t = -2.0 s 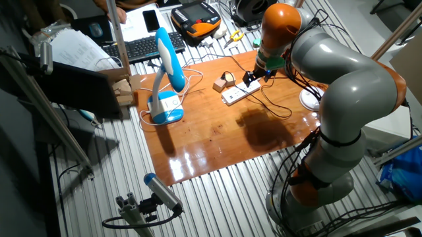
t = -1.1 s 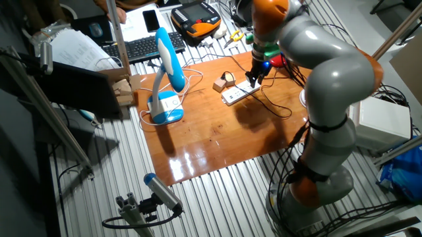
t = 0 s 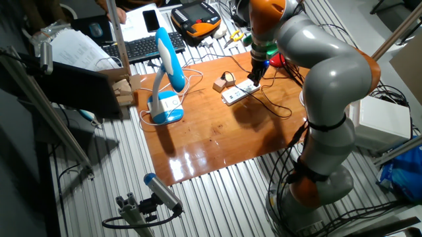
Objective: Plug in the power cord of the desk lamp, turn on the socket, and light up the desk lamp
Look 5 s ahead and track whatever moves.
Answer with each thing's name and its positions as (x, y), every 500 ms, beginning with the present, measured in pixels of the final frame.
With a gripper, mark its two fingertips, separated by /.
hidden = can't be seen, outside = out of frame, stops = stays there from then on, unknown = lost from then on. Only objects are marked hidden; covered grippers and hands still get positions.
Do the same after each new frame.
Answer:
gripper: (255, 86)/(255, 86) (255, 85)/(255, 85) (255, 86)/(255, 86) (254, 85)/(255, 85) (241, 84)/(245, 82) (240, 86)/(241, 85) (240, 86)/(240, 86) (240, 80)/(243, 78) (235, 74)/(242, 69) (229, 73)/(239, 67) (228, 74)/(238, 68)

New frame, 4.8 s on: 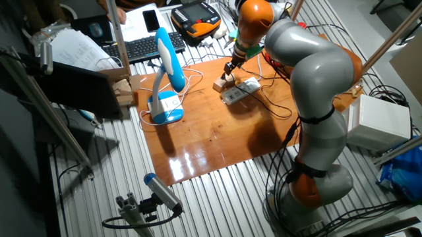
gripper: (228, 74)/(238, 68) (229, 74)/(237, 69) (230, 74)/(236, 69) (226, 73)/(232, 68) (222, 72)/(228, 67) (222, 74)/(225, 71) (220, 77)/(226, 72) (220, 78)/(226, 73) stops

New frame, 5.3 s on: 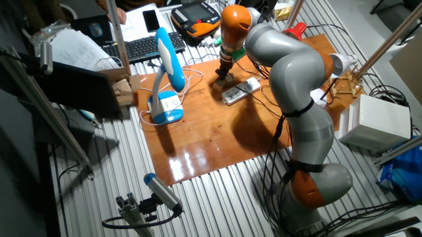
black power plug: (224, 76) (224, 73) (233, 73) (244, 75) (251, 76) (252, 76) (252, 76) (252, 79) (251, 82) stops
gripper: (221, 78)/(224, 76) (223, 74)/(225, 72) (232, 74)/(235, 72) (243, 75)/(246, 73) (252, 76)/(254, 75) (251, 76)/(253, 75) (250, 76)/(254, 75) (251, 80)/(253, 79) (249, 86)/(252, 84) stops

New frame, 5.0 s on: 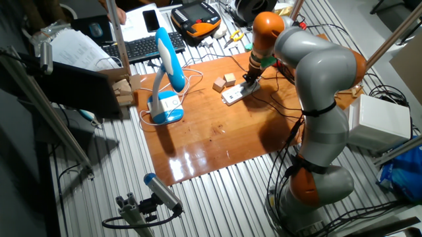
gripper: (248, 84)/(251, 82) (248, 84)/(251, 82) (248, 85)/(251, 84) (248, 86)/(251, 84) (248, 87)/(251, 86) (247, 88)/(251, 86) (244, 84)/(254, 79) (240, 82)/(250, 78) (239, 82)/(250, 79) (238, 81)/(250, 80) (236, 79)/(248, 80)

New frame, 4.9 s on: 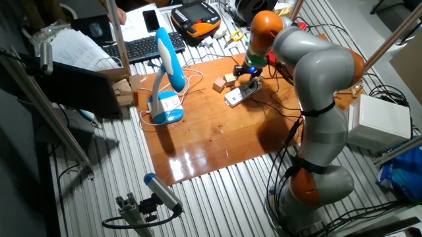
gripper: (237, 79)/(249, 80) (236, 76)/(248, 79) (236, 75)/(248, 80) (237, 75)/(248, 81) (237, 75)/(248, 82) (237, 76)/(247, 83) (236, 76)/(247, 83) (236, 72)/(247, 77) (240, 68)/(252, 71) (248, 66)/(257, 67) (254, 64)/(263, 64)

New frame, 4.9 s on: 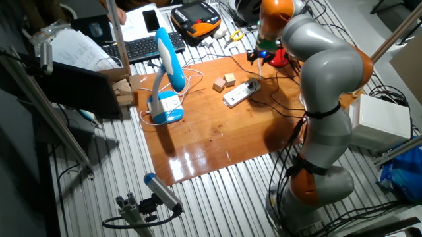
gripper: (251, 65)/(260, 65) (259, 63)/(267, 63) (269, 65)/(270, 64) (274, 67)/(274, 67) (274, 67)/(274, 67) (274, 68)/(274, 68) (274, 68)/(274, 68) (282, 70)/(282, 70) (288, 74)/(288, 74) (292, 78)/(292, 78) (296, 82)/(296, 82)

